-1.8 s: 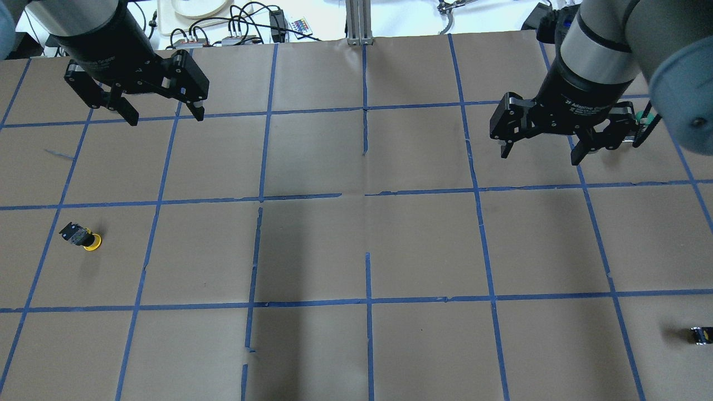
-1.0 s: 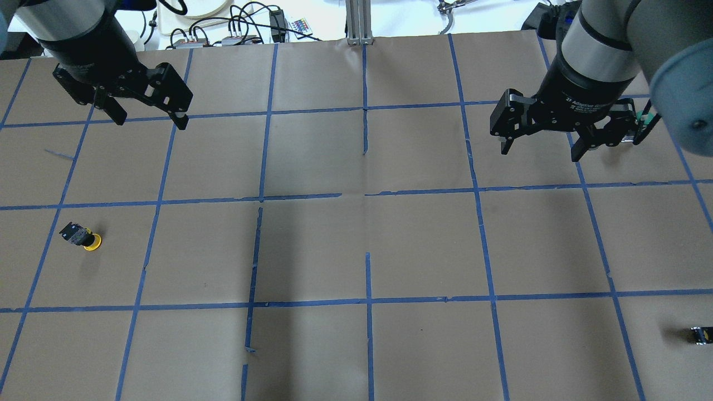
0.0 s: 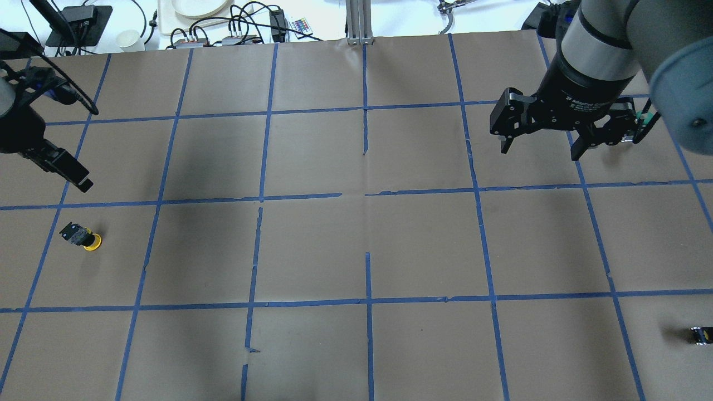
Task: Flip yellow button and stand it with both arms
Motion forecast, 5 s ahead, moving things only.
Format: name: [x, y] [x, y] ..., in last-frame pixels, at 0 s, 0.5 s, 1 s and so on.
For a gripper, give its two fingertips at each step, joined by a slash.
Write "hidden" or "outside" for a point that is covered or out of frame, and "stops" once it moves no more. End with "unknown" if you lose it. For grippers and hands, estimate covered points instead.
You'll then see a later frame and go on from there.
robot's left gripper: [50, 168]/[85, 186] [47, 199]/[72, 220] [53, 206]/[71, 229] [59, 217]/[79, 241] [58, 219]/[79, 243] [53, 220]/[73, 243] [57, 220]/[78, 242] [59, 221]/[79, 242] [61, 222]/[78, 241] [67, 225]/[78, 237] [69, 220]/[77, 229]
robot's right gripper: [509, 149]/[574, 156] [509, 147]/[574, 154] [509, 147]/[574, 153] [508, 148]/[572, 155] [509, 150]/[574, 156] [509, 150]/[574, 157] [509, 157]/[574, 164] [509, 167]/[574, 174] [510, 172]/[575, 179] [510, 172]/[575, 179] [508, 165]/[573, 173]

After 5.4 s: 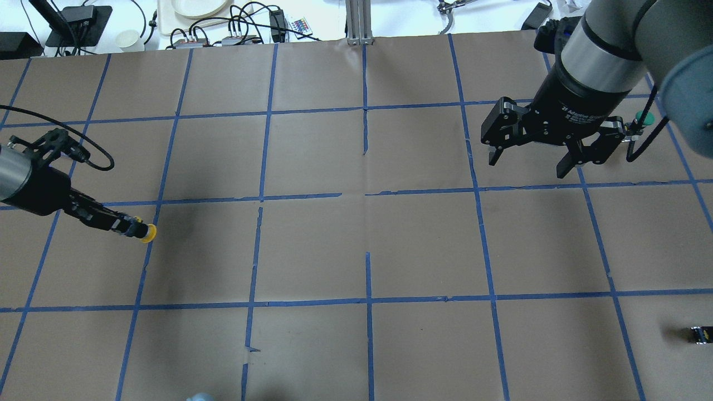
yellow push button: [137, 229] [216, 199] [294, 168] [373, 137] [390, 124] [399, 114] stops
robot's left gripper: [116, 219]/[124, 226] [217, 198]/[224, 198] [301, 168]/[307, 158] [355, 145]/[360, 126] [373, 133]/[378, 112] [378, 126]/[381, 104] stops
robot's right gripper: [497, 161]/[560, 173] [506, 134]/[558, 173] [484, 122]/[523, 174] [462, 99]/[486, 157] [458, 93]/[477, 153] [440, 93]/[457, 154] [423, 103]/[442, 165] [419, 88]/[433, 150] [415, 90]/[429, 152] [410, 106]/[417, 138] [412, 106]/[418, 134]

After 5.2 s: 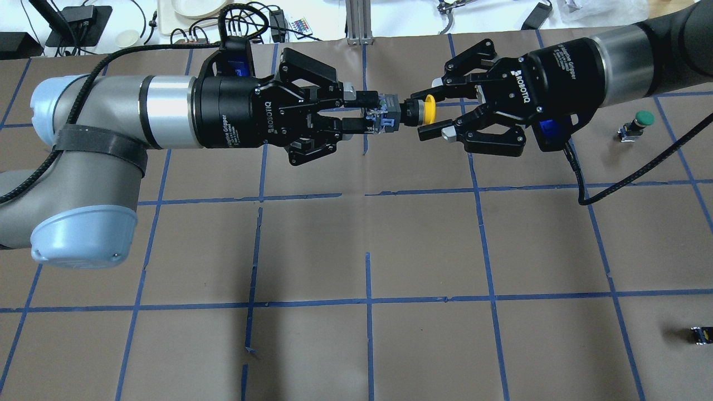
yellow push button: [400, 113] [403, 108] [462, 130] [524, 147] [584, 161] [645, 175] [668, 188] [674, 200] [673, 207] [667, 209] [665, 210]
robot's left gripper: [378, 125]/[381, 103] [364, 139]/[371, 76] [332, 135]/[340, 76] [276, 151]/[299, 108] [221, 154]/[258, 127] [175, 142]/[226, 133] [163, 121]/[221, 120] [150, 120]/[205, 119] stops
robot's right gripper: [412, 105]/[418, 133] [414, 103]/[420, 131] [472, 117]/[483, 145] [542, 157]/[563, 177] [607, 163]/[633, 170] [660, 163]/[683, 162] [679, 179]/[700, 173] [680, 190]/[700, 185] [680, 198]/[700, 193] [675, 201]/[694, 196] [672, 203]/[691, 198]

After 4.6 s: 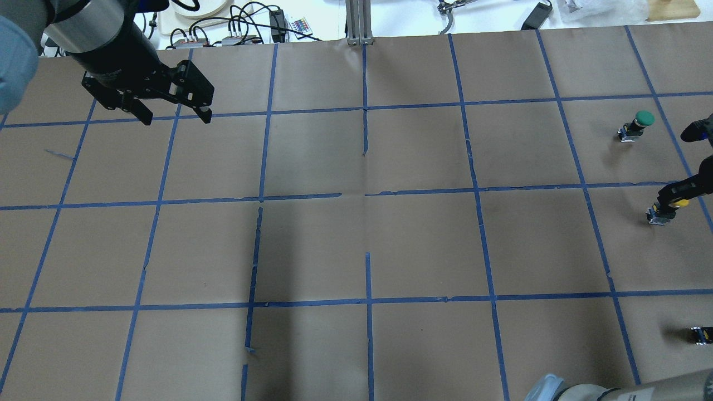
robot's right gripper: [673, 201]/[693, 197] [672, 203]/[691, 198] [670, 204]/[689, 200] [670, 204]/[692, 199] [668, 202]/[711, 192] [669, 189]/outside [612, 163]/[672, 172] [532, 167]/[597, 171] [498, 185]/[561, 189] [512, 181]/[575, 186] [517, 172]/[582, 177]

